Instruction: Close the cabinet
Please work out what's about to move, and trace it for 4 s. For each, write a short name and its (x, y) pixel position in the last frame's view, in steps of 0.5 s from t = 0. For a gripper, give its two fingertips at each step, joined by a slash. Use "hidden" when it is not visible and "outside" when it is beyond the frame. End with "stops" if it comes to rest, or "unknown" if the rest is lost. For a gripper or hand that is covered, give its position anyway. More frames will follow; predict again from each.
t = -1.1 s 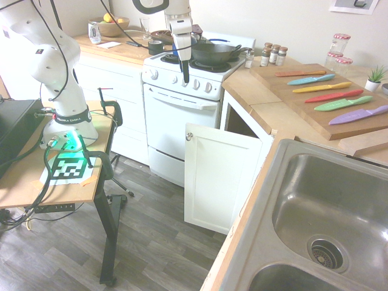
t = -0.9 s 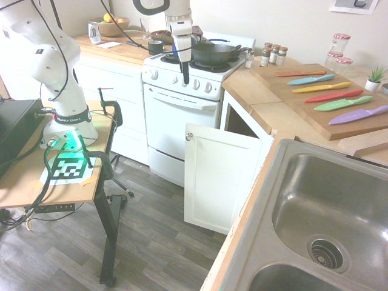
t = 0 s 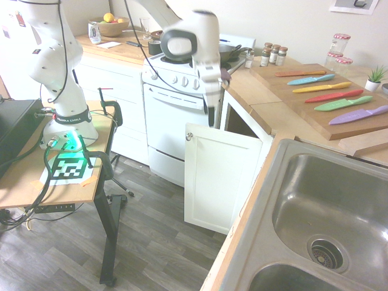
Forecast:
white cabinet door: (218, 178) (218, 178) (218, 178) (218, 178) (218, 178) (218, 178) (220, 175) (227, 169) (232, 164)
gripper: (211, 124)/(208, 114) (219, 152)/(214, 141) (223, 147)/(214, 139) (220, 144)/(213, 138) (216, 144)/(212, 141) (214, 140)/(214, 140) (214, 137)/(214, 137) (214, 121)/(214, 121) (226, 106)/(226, 106)

